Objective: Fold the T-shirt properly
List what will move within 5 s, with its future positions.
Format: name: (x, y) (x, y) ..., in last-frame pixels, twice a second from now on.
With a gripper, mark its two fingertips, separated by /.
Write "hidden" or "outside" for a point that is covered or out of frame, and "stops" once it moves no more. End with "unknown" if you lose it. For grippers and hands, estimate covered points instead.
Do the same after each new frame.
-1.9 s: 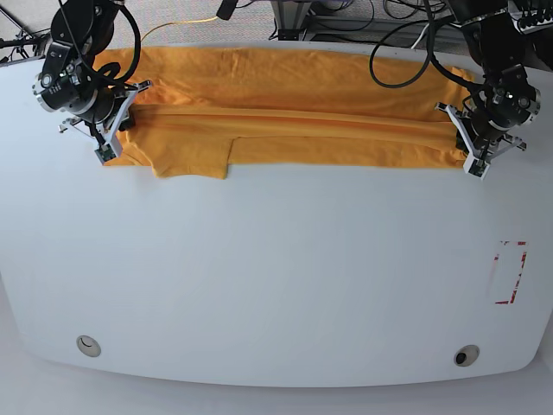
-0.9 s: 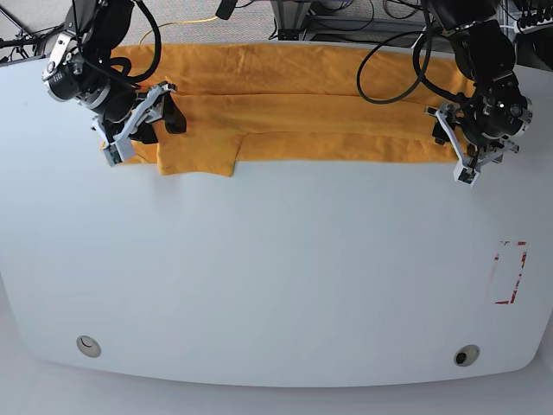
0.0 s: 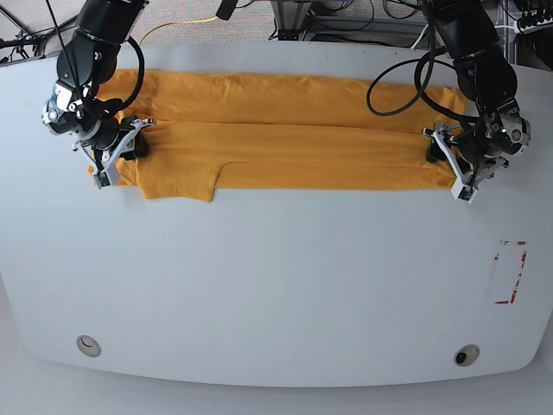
orange T-shirt: (276, 133) (270, 134) (264, 134) (264, 134) (263, 134) (251, 133) (228, 134) (219, 134) (223, 135) (226, 135) (228, 136)
robot's left gripper: (457, 168)/(433, 160) (481, 175)/(455, 170) (466, 150)/(437, 147) (450, 157)/(425, 157) (413, 158)/(411, 158) (389, 173)/(386, 171) (297, 159)/(295, 157) (275, 157)/(273, 154) (248, 170)/(234, 144) (348, 203)/(325, 186) (383, 184)/(371, 179)
robot's right gripper: (139, 154)/(132, 155) (128, 155)/(120, 157) (131, 154)/(123, 155) (132, 154)/(124, 155) (132, 154)/(124, 155) (132, 154)/(125, 155) (133, 154)/(125, 155) (140, 154)/(132, 156) (146, 155)/(138, 157) (150, 157)/(143, 159) (151, 157)/(143, 158)

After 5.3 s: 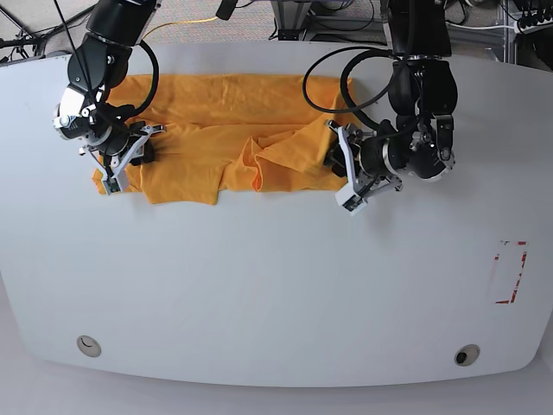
orange T-shirt: (228, 136) (228, 136) (230, 134) (230, 135) (235, 142) (256, 148) (269, 153) (255, 160) (226, 179) (223, 182) (233, 175)
robot's left gripper: (333, 172)/(322, 163) (270, 122)/(264, 108) (331, 169)/(322, 157) (324, 150)/(315, 140) (376, 179)/(366, 173) (385, 179)/(375, 173) (383, 178)/(373, 173) (375, 179)/(365, 173) (305, 185)/(295, 179) (283, 179)/(274, 173) (283, 176)/(273, 169)
robot's right gripper: (151, 157)/(143, 158) (151, 157)/(144, 159) (149, 160)/(142, 161) (140, 180)/(99, 182) (96, 167)/(69, 156) (149, 157)/(125, 149) (208, 156)/(180, 155) (177, 155)/(175, 155) (159, 206)/(156, 207) (197, 205)/(194, 206) (240, 186)/(211, 202)

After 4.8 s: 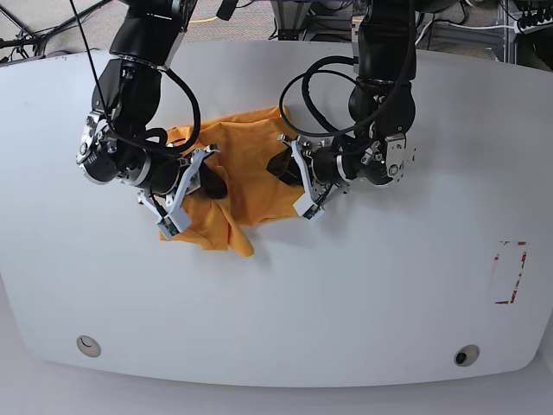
orange T-shirt: (232, 176) (235, 175) (240, 176) (240, 176) (240, 176) (241, 176) (242, 175) (244, 172) (245, 170) (243, 170) (241, 163)
robot's left gripper: (283, 176)/(273, 170) (285, 178)/(276, 171) (320, 199)/(309, 190) (391, 179)/(380, 171) (394, 172)/(383, 165) (394, 172)/(382, 165) (399, 169)/(387, 161) (374, 173)/(362, 164) (278, 173)/(269, 160) (257, 158)/(249, 145) (312, 167)/(304, 155)
robot's right gripper: (222, 197)/(219, 199) (242, 179)/(200, 203) (226, 174)/(183, 199) (210, 183)/(166, 207) (193, 180)/(156, 191) (249, 158)/(217, 183) (299, 114)/(271, 152) (245, 140)/(213, 171) (215, 208)/(206, 214) (228, 228)/(219, 234) (204, 203)/(195, 207)

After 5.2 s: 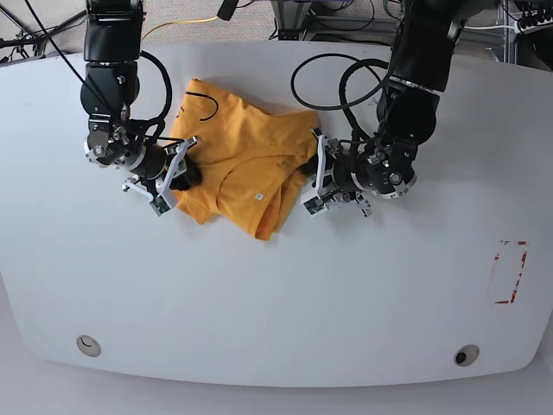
orange T-shirt: (243, 158) (257, 153) (257, 153) (272, 160) (290, 168) (313, 178) (343, 190) (373, 202) (468, 180) (529, 144) (529, 144)
robot's left gripper: (315, 187)/(307, 176) (360, 249)/(350, 237) (309, 180)/(300, 168) (341, 192)/(333, 180) (365, 232)/(357, 219) (339, 210)/(322, 196) (325, 208)/(288, 199) (363, 215)/(330, 206) (496, 200)/(467, 187) outside/(539, 161) outside/(528, 210)
robot's right gripper: (199, 183)/(190, 188) (195, 171)/(185, 177) (178, 160)/(169, 165) (192, 147)/(183, 151) (233, 127)/(224, 134) (240, 130)/(231, 138) (178, 143)/(168, 148) (156, 148)/(145, 152) (157, 149)/(147, 153) (157, 151)/(146, 155) (160, 166)/(149, 171)

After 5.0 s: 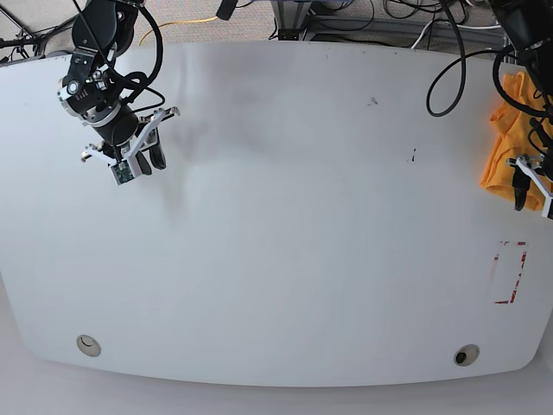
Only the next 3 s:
robot's left gripper: outside/(528, 210) (469, 205)/(438, 198) (418, 84)/(386, 74) outside outside outside (396, 8)/(374, 5)
robot's right gripper: (160, 166)/(149, 171) (141, 164)/(130, 167) (139, 76)/(129, 77) (190, 2)/(180, 4) outside outside outside

